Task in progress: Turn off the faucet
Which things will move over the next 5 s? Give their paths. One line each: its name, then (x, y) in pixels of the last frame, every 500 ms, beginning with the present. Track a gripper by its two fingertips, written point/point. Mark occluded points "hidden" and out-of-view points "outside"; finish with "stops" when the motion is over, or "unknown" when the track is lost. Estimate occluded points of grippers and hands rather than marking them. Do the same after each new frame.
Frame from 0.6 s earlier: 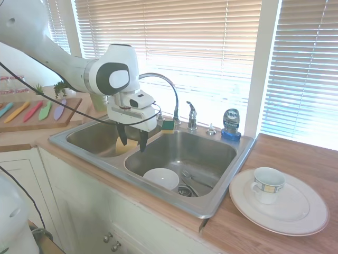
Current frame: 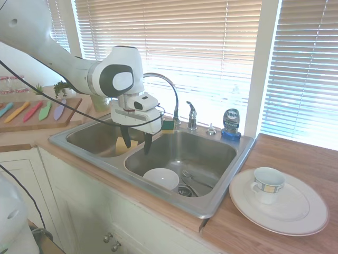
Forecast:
robot gripper: (129, 148)/(146, 155) (133, 149)/(144, 154) (136, 151)/(142, 153) (146, 143)/(148, 144) (165, 122)/(167, 122) (178, 105)/(180, 105) (183, 102)/(185, 103) (187, 104)/(188, 104) (190, 105)/(192, 105) (189, 107)/(191, 107) (187, 109)/(188, 109)

